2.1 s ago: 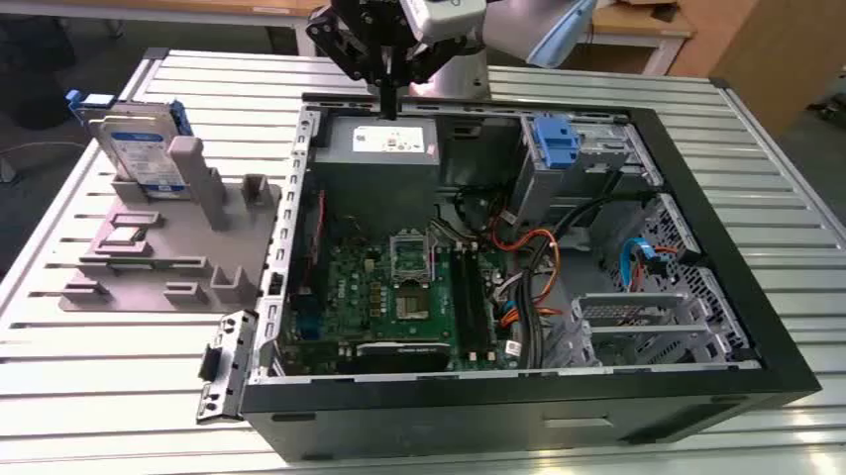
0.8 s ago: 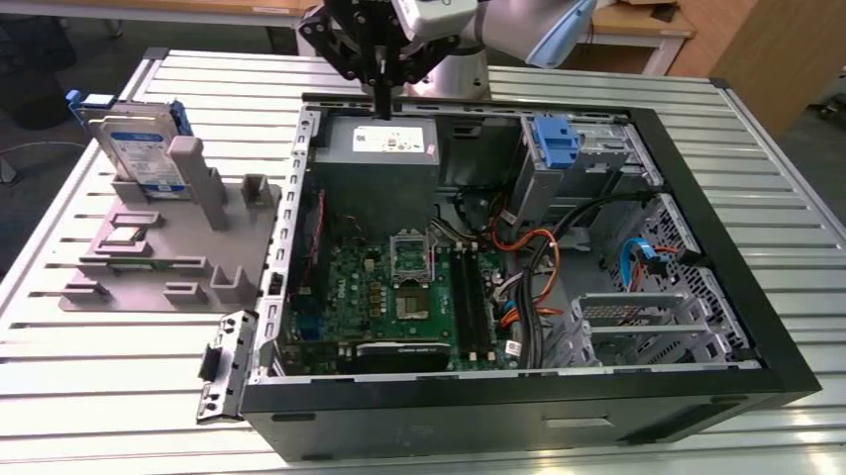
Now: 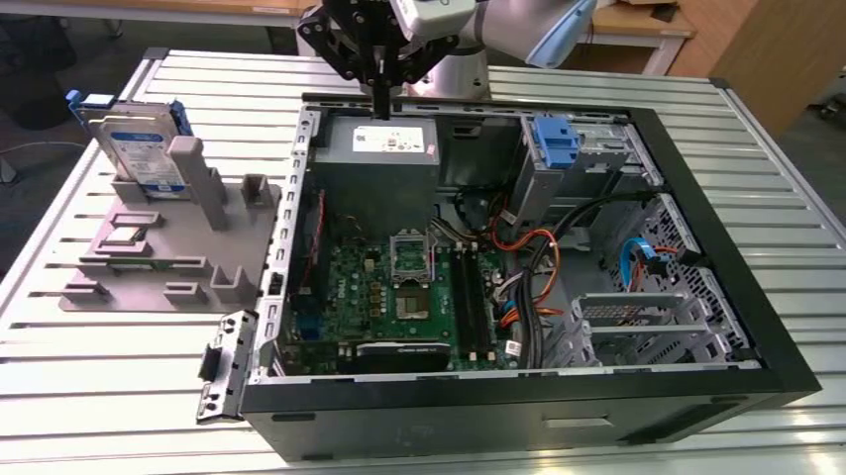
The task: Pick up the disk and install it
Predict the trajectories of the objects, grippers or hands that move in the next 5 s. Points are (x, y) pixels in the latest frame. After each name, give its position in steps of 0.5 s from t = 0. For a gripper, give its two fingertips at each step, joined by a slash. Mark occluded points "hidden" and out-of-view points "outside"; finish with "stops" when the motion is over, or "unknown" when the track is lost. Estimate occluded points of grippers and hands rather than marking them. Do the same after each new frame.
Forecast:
black robot gripper: (378, 119)/(386, 119) (375, 119)/(383, 119) (372, 119)/(380, 119) (370, 119)/(377, 119) (368, 119)/(376, 119) (367, 119)/(375, 119) (365, 119)/(373, 119) (361, 119)/(369, 119) (354, 119)/(362, 119) (348, 119)/(356, 119) (345, 119)/(353, 119)

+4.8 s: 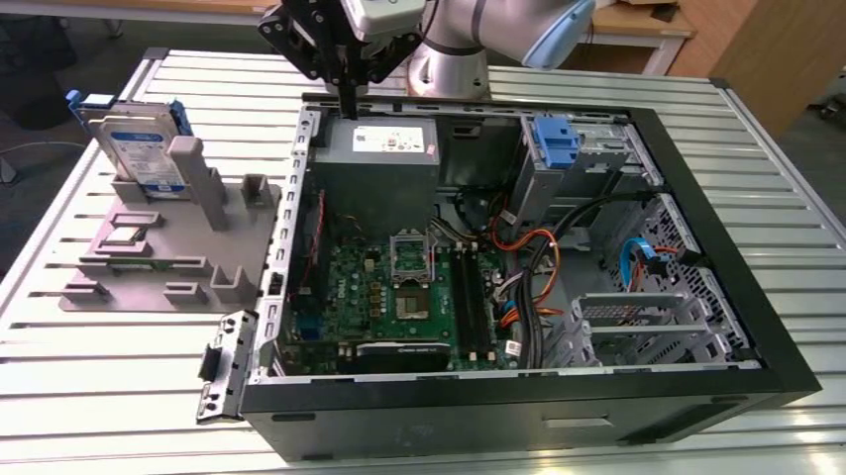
black robot gripper: (345, 119)/(353, 119) (344, 119)/(352, 119) (340, 119)/(348, 119) (333, 119)/(341, 119) (328, 118)/(336, 118) (323, 118)/(331, 118) (318, 118)/(326, 118) (315, 117)/(323, 117) (313, 117)/(321, 117) (307, 117)/(315, 117) (299, 117)/(307, 117)

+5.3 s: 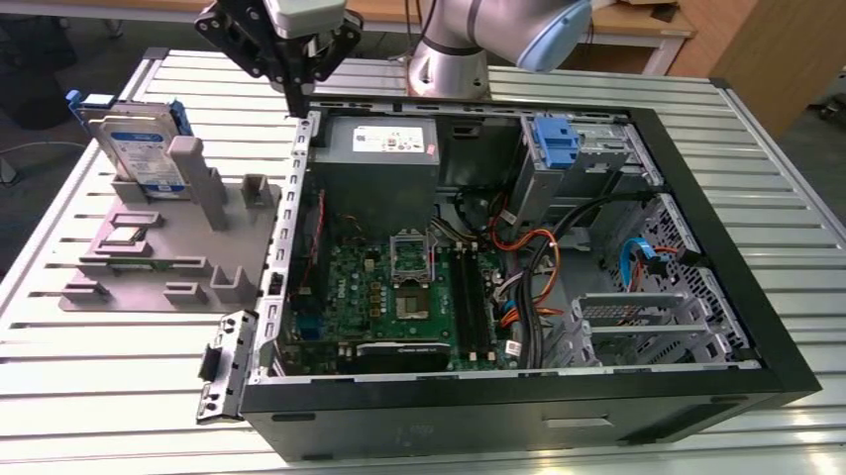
black robot gripper: (295, 117)/(303, 117) (289, 117)/(297, 117) (286, 117)/(294, 117) (284, 117)/(292, 117) (283, 117)/(291, 117) (280, 117)/(288, 117) (275, 117)/(282, 117) (265, 116)/(273, 116) (258, 116)/(266, 116) (252, 116)/(260, 116) (251, 116)/(258, 116)

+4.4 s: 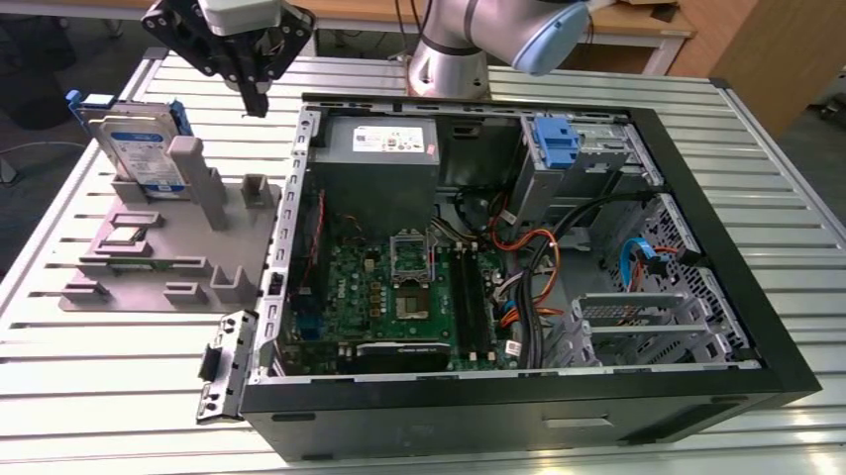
black robot gripper: (252, 116)/(260, 116) (251, 116)/(259, 116) (249, 116)/(257, 116) (246, 116)/(254, 116) (242, 116)/(250, 116) (233, 116)/(241, 116) (225, 116)/(233, 116) (216, 115)/(224, 115) (205, 115)/(213, 115) (197, 115)/(205, 115) (183, 116)/(191, 116)

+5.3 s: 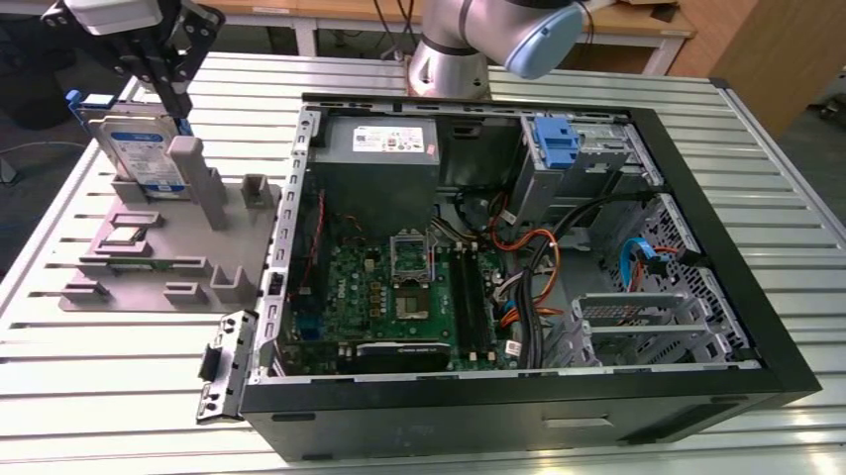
black robot gripper: (174, 116)/(182, 116) (169, 117)/(177, 117) (163, 117)/(171, 117) (157, 117)/(165, 117) (157, 117)/(165, 117) (156, 117)/(164, 117) (149, 117)/(157, 117) (140, 117)/(148, 117) (130, 117)/(138, 117) (122, 117)/(130, 117) (113, 117)/(121, 117)

